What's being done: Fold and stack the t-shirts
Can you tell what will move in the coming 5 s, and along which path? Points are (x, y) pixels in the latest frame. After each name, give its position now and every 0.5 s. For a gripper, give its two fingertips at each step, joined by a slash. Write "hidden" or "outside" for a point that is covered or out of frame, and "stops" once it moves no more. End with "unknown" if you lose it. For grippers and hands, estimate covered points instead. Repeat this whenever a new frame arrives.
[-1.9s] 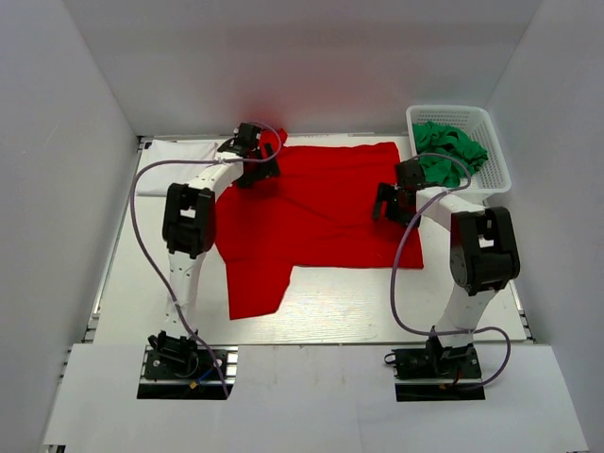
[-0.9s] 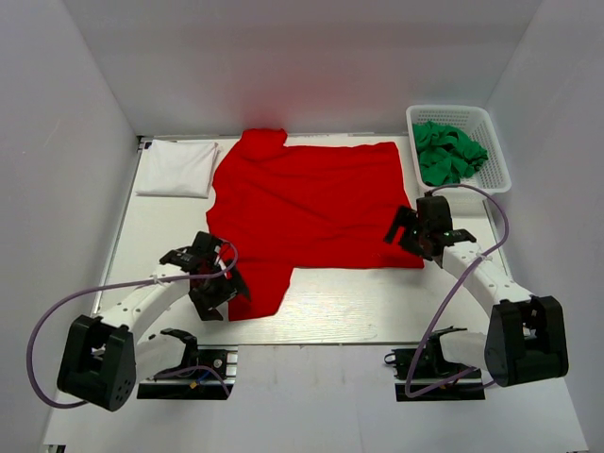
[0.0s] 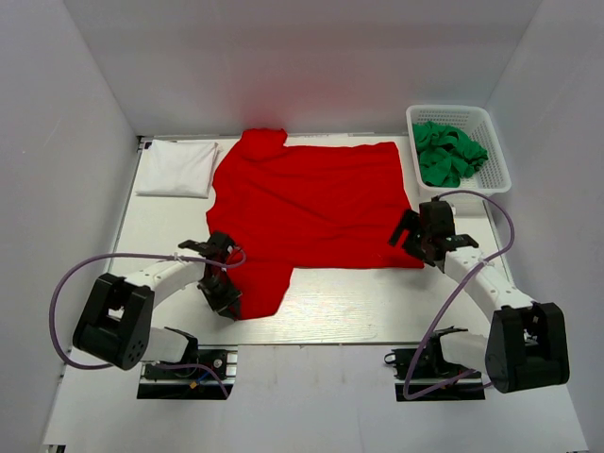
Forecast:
red t-shirt: (304, 215) (304, 215) (304, 215) (304, 226) (306, 221) (309, 209) (311, 202) stops
robot's left gripper: (235, 318)/(238, 317) (238, 315)/(238, 315) (238, 310)/(238, 310) (234, 332)/(234, 332) (255, 252)/(255, 252) (243, 208)/(243, 208) (242, 184)/(242, 184) (247, 173)/(247, 173) (245, 172)/(245, 172) (226, 179)/(251, 167) (232, 234)/(257, 222)
robot's right gripper: (391, 241)/(417, 254) (402, 253)/(427, 268) (413, 262)/(414, 263) (416, 283)/(416, 283) (416, 265)/(416, 265) (417, 236)/(417, 236) (417, 221)/(417, 221) (416, 215)/(416, 215) (412, 205)/(417, 207) (396, 203)/(420, 210) (386, 213)/(413, 208)

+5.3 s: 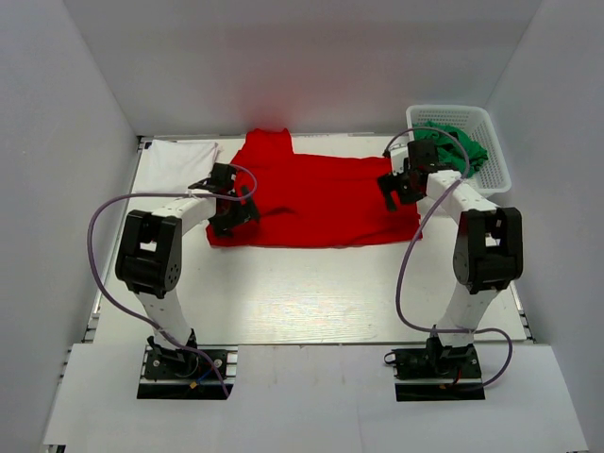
red t-shirt: (311, 197) (298, 201) (297, 201) (297, 201) (297, 200) (297, 200) (297, 201) (296, 202) (300, 209) (304, 223) (305, 236)
robot's left gripper: (231, 234)/(256, 222) (211, 231)/(236, 220) (210, 231)/(235, 220) (209, 231)/(235, 220) (209, 231)/(235, 220) (209, 231)/(235, 220) (209, 235)/(234, 223) (210, 237)/(235, 224) (210, 240)/(234, 226) (208, 271)/(233, 255) (213, 244)/(239, 228)
robot's right gripper: (389, 208)/(412, 197) (389, 222)/(406, 213) (380, 233)/(394, 226) (391, 227)/(391, 227) (393, 212)/(393, 212) (383, 214)/(407, 209) (390, 232)/(417, 239) (389, 242)/(409, 250) (411, 264)/(411, 264) (421, 279)/(421, 279) (404, 253)/(432, 263)

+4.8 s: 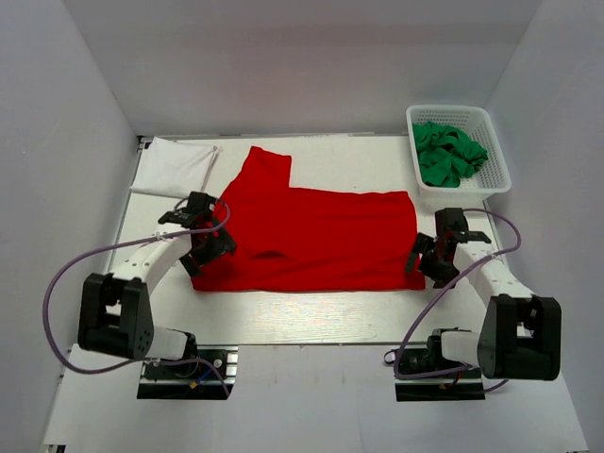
robot's left gripper: (204, 272)/(230, 255) (243, 246)/(270, 236) (257, 263)/(287, 257) (253, 263)/(282, 255) (256, 254)/(281, 247) (260, 229)/(286, 223) (258, 216)/(284, 212) (253, 227)/(276, 225) (264, 228)/(264, 228) (270, 219)/(270, 219) (281, 216)/(281, 216)
robot's right gripper: (407, 273)/(434, 285) (389, 249)/(414, 257) (382, 258)/(406, 267) (381, 256)/(404, 265) stops

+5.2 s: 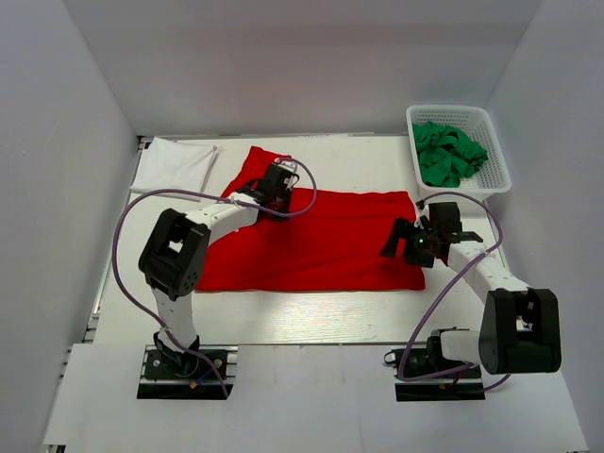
robot's left gripper: (283, 215)/(283, 215) (289, 215)/(289, 215) (279, 214)/(305, 222) (259, 149)/(288, 145) (243, 154)/(267, 148) (260, 146)/(260, 146) (257, 156)/(257, 156) (256, 160)/(256, 160) (254, 159)/(254, 159) (241, 144)/(265, 141) (245, 153)/(265, 149)
robot's right gripper: (381, 253)/(405, 260) (381, 253)/(405, 260) (382, 252)/(406, 259) (387, 202)/(413, 208) (381, 189)/(406, 195) (376, 193)/(402, 199) (371, 176)/(395, 185) (376, 191)/(397, 201) (376, 185)/(395, 196) (389, 194)/(389, 194) (389, 194)/(389, 194)

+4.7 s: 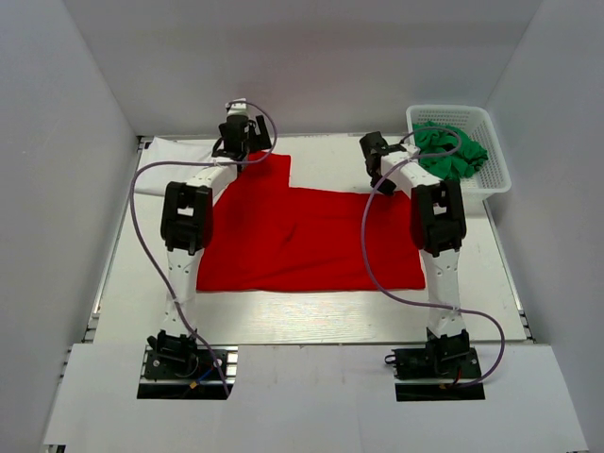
red t-shirt: (305, 236) (305, 236) (305, 236) (305, 239) (306, 246) (308, 252) (308, 254) (308, 254) (307, 248) (314, 229) (324, 232)
robot's left gripper: (242, 142)/(267, 138) (249, 152)/(257, 150) (252, 158)/(252, 158) (236, 160)/(236, 160) (222, 200)/(222, 200) (232, 249)/(232, 249) (215, 271)/(240, 256) (226, 254)/(251, 240) (232, 241)/(256, 229) (283, 152)/(302, 144) (327, 152)/(344, 147)
robot's right gripper: (390, 194)/(390, 194) (389, 195)/(389, 195) (391, 197)/(391, 197) (395, 199)/(395, 199) (399, 208)/(399, 208) (402, 220)/(402, 220) (398, 248)/(425, 260) (370, 226)/(397, 233) (368, 239)/(393, 246) (320, 290)/(340, 281) (317, 311)/(332, 295)

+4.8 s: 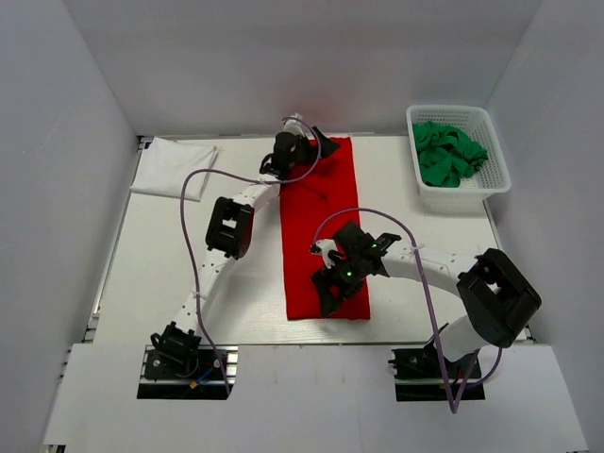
red t-shirt: (324, 231) (325, 233) (325, 233) (325, 233) (324, 229) (324, 211) (324, 196) (324, 193) (324, 193) (324, 193) (325, 198)
robot's left gripper: (321, 151)/(337, 146) (319, 119)/(339, 117) (275, 212)/(299, 211) (275, 322)/(296, 321) (291, 316)/(291, 316) (306, 259)/(306, 259) (295, 206)/(295, 206) (284, 187)/(298, 184) (267, 178)/(291, 169) (281, 244)/(301, 242) (293, 246)/(293, 246)
robot's right gripper: (321, 314)/(337, 300) (314, 283)/(332, 268) (348, 301)/(375, 303) (350, 316)/(373, 320) (359, 320)/(364, 321) (360, 261)/(360, 261) (359, 206)/(359, 206) (343, 185)/(348, 187) (347, 186)/(363, 195) (354, 236)/(375, 245) (356, 245)/(356, 245)

